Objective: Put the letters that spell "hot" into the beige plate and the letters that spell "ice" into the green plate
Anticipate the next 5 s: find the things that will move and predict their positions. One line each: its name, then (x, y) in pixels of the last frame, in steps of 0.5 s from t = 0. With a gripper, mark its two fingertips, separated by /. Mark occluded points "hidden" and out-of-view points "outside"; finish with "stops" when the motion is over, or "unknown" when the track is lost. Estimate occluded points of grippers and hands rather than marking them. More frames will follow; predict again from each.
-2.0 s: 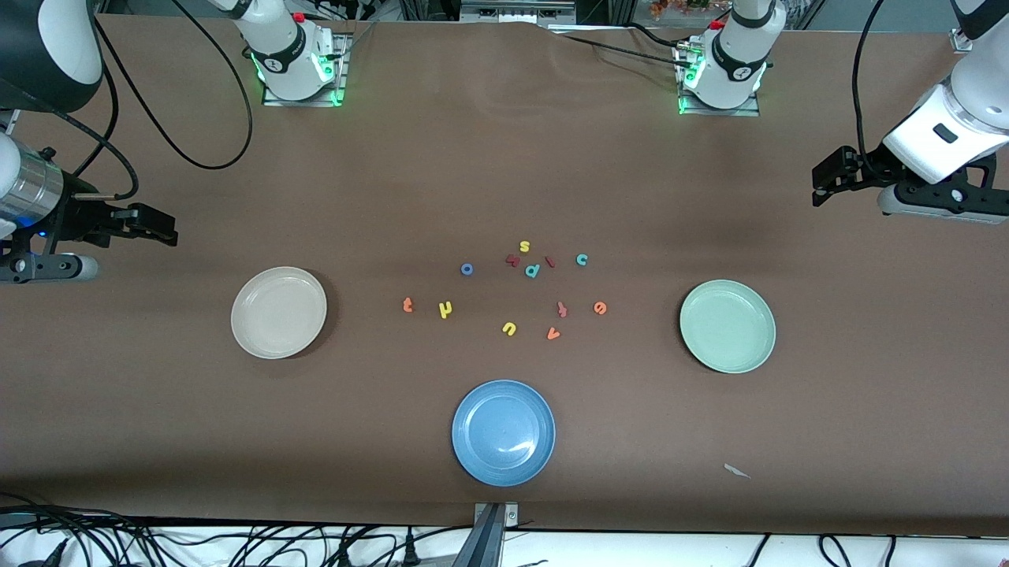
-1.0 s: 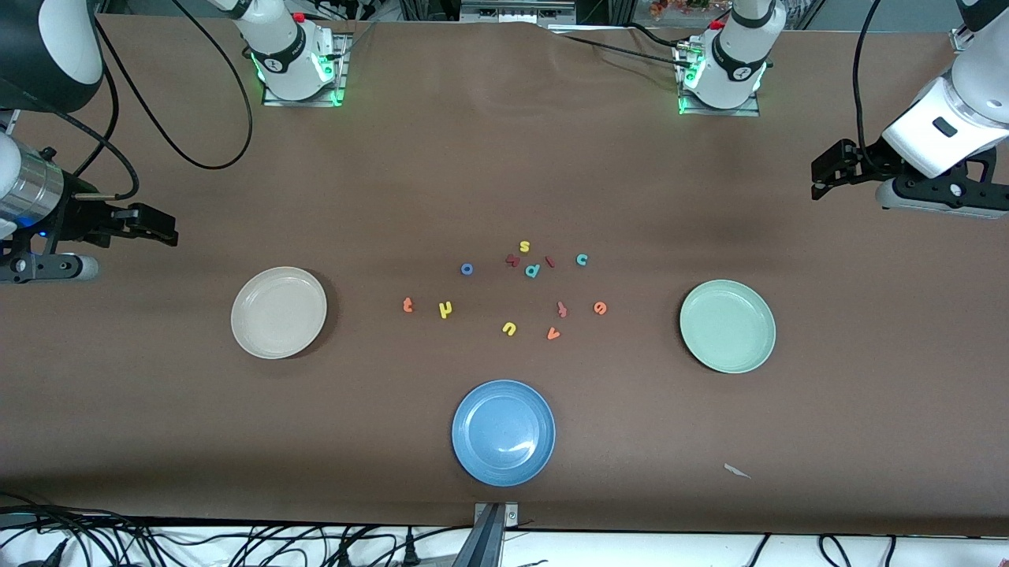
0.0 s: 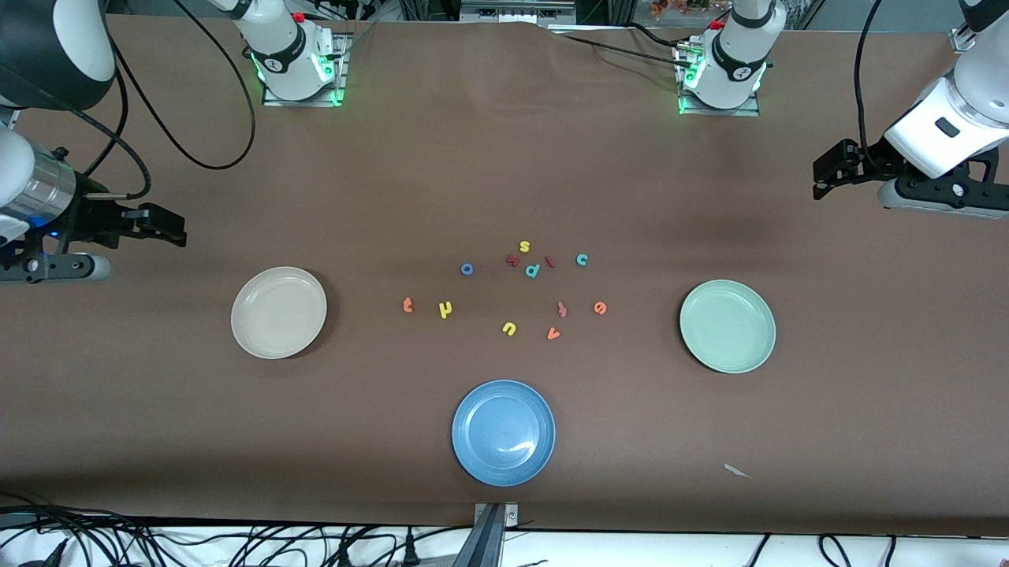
robot's left gripper: (817, 194)/(880, 202) (817, 194)/(881, 202) (817, 194)/(881, 202) (817, 193)/(881, 201) (817, 192)/(880, 200) (817, 192)/(880, 200) (816, 192)/(880, 200) (814, 191)/(877, 199) (814, 191)/(877, 199) (781, 213)/(838, 223) (666, 255)/(713, 273)
robot's right gripper: (122, 243)/(183, 241) (126, 245)/(187, 243) (125, 245)/(186, 244) (125, 246)/(186, 245) (126, 246)/(187, 245) (126, 247)/(187, 246) (126, 248)/(187, 247) (127, 248)/(188, 247) (128, 248)/(188, 247) (128, 249)/(188, 248) (156, 258)/(214, 258)

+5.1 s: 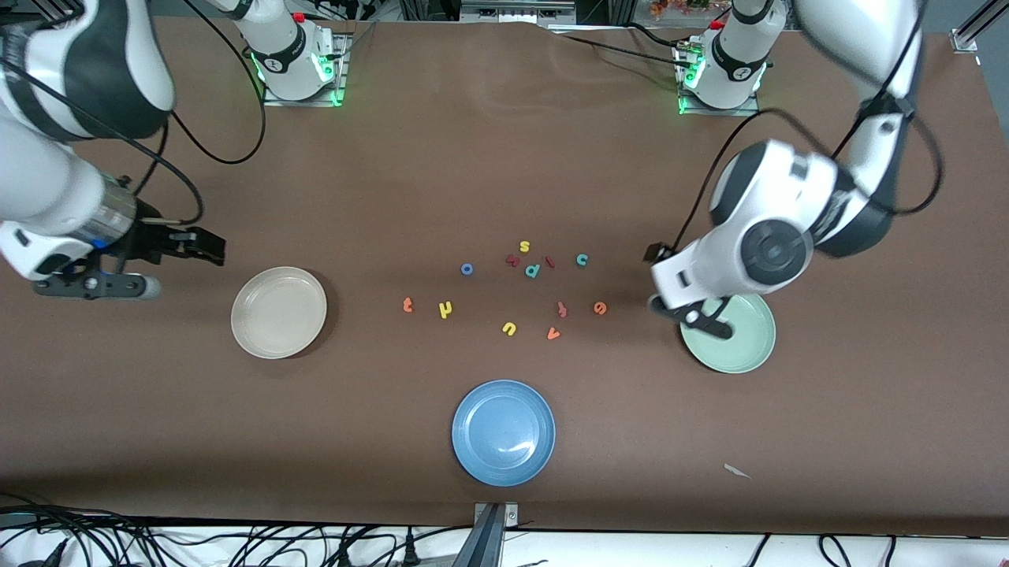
robot's left gripper: (656, 264)/(702, 283) (600, 303)/(640, 324) (596, 309)/(622, 322) (590, 298)/(612, 310) (593, 303)/(606, 309) (603, 309)/(614, 315) (682, 313)/(693, 320) (727, 322)/(737, 329) (718, 322)/(728, 329) (706, 309)/(737, 331) (646, 270)/(686, 290)
robot's right gripper: (165, 260)/(222, 261) (250, 273)/(301, 276) (338, 278)/(383, 285) (375, 282)/(416, 287) (379, 292)/(420, 296) (386, 302)/(421, 304) (394, 305)/(416, 306) (400, 307)/(412, 307) (404, 307)/(412, 308) (366, 322)/(375, 322) (296, 320)/(305, 319)

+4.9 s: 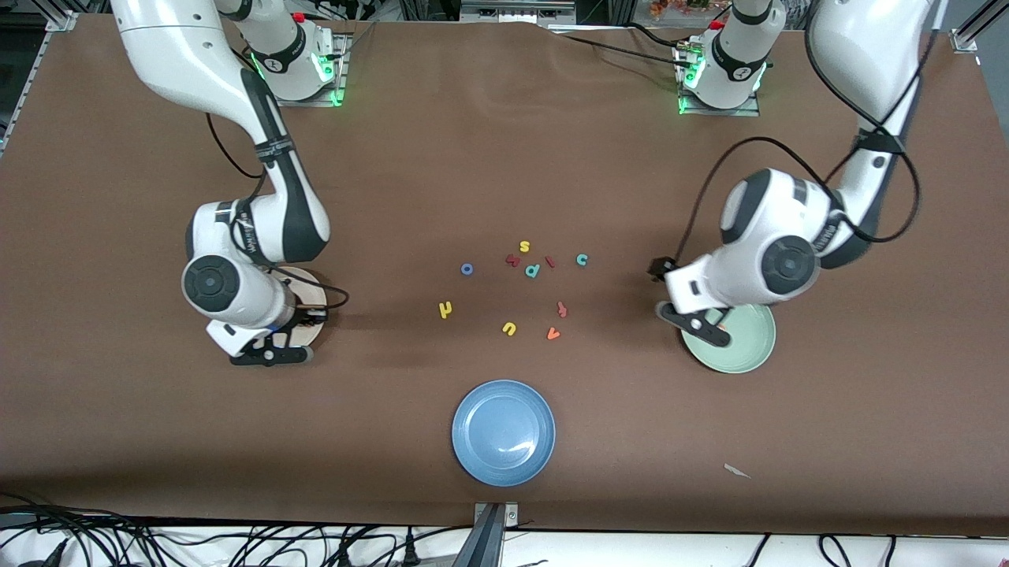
robot's left gripper: (657, 276)/(697, 298) (594, 244)/(634, 258) (575, 242)/(605, 253) (573, 250)/(599, 259) (575, 255)/(591, 260) (576, 257)/(586, 260) (609, 275)/(619, 279) (690, 303)/(700, 309) (704, 303)/(714, 309) (680, 295)/(708, 314) (619, 275)/(650, 288)
robot's right gripper: (303, 322)/(312, 322) (275, 314)/(288, 314) (283, 313)/(324, 316) (357, 303)/(398, 312) (400, 308)/(441, 315) (428, 306)/(468, 308) (431, 310)/(463, 311) (436, 312)/(456, 313) (441, 314)/(452, 314) (433, 313)/(445, 313) (368, 328)/(380, 327)

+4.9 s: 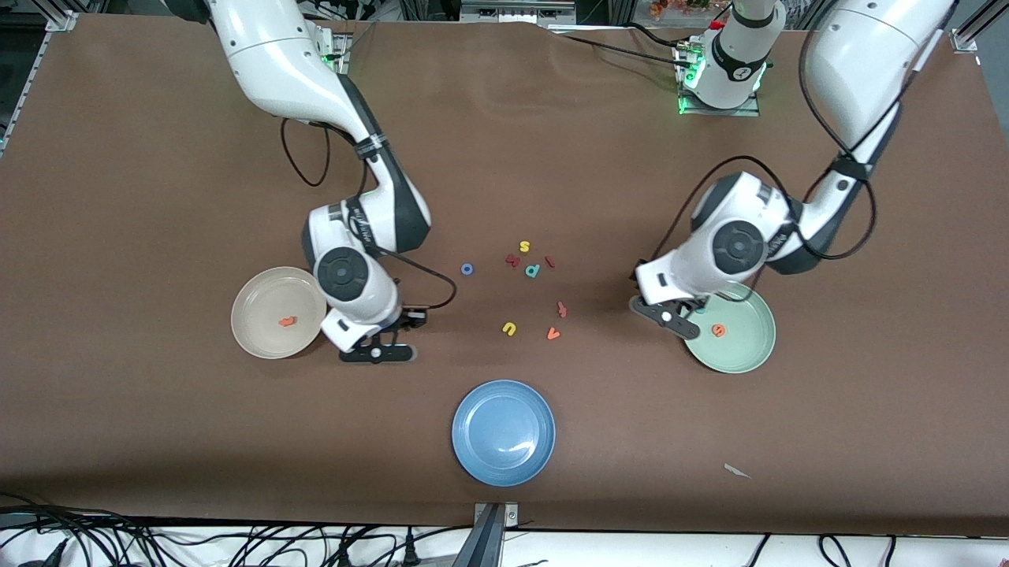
robot's left gripper: (638, 283)/(669, 299) (572, 253)/(604, 258) (548, 257)/(572, 254) (544, 258)/(565, 253) (546, 256)/(551, 255) (554, 260)/(558, 259) (600, 274)/(605, 274) (664, 300)/(668, 301) (725, 315)/(729, 316) stops
robot's right gripper: (392, 327)/(405, 326) (291, 319)/(304, 317) (272, 306)/(284, 304) (282, 303)/(320, 299) (353, 289)/(392, 296) (405, 274)/(443, 285) (438, 267)/(477, 273) (447, 267)/(482, 271) (453, 269)/(477, 273) stops

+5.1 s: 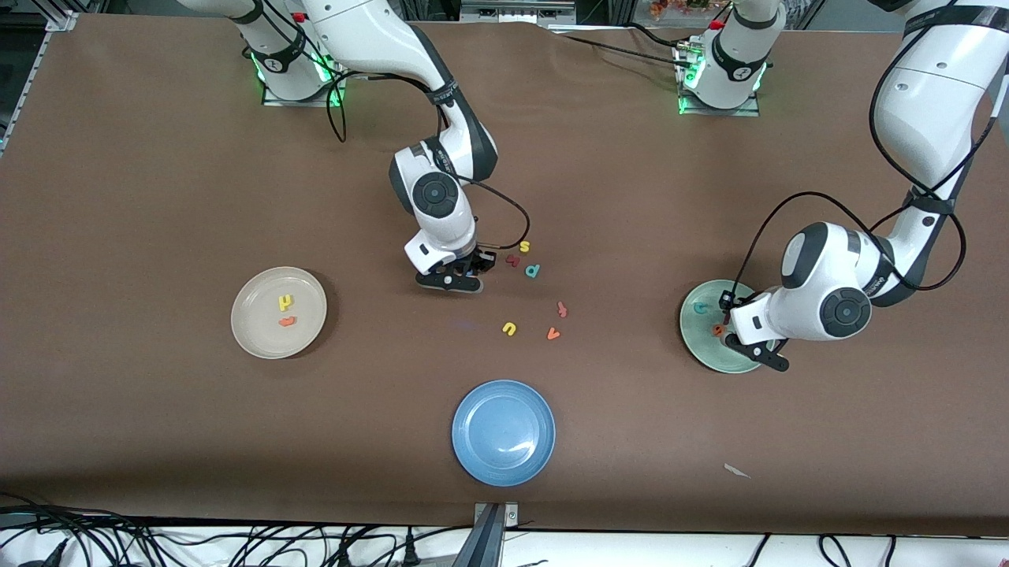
robot's left gripper: (725, 308)/(736, 313) (714, 302)/(751, 320) (716, 288)/(759, 310) (721, 247)/(771, 273) (796, 227)/(859, 243) (803, 233)/(867, 248) (813, 216)/(876, 230) (832, 219)/(897, 231) stops
robot's right gripper: (462, 269)/(476, 271) (463, 266)/(474, 268) (414, 293)/(426, 295) (333, 306)/(346, 306) (286, 302)/(299, 301) (276, 303)/(313, 302) (277, 305)/(320, 304) (263, 297)/(310, 294) (202, 270)/(252, 267) (147, 217)/(202, 215) (117, 204)/(175, 202)

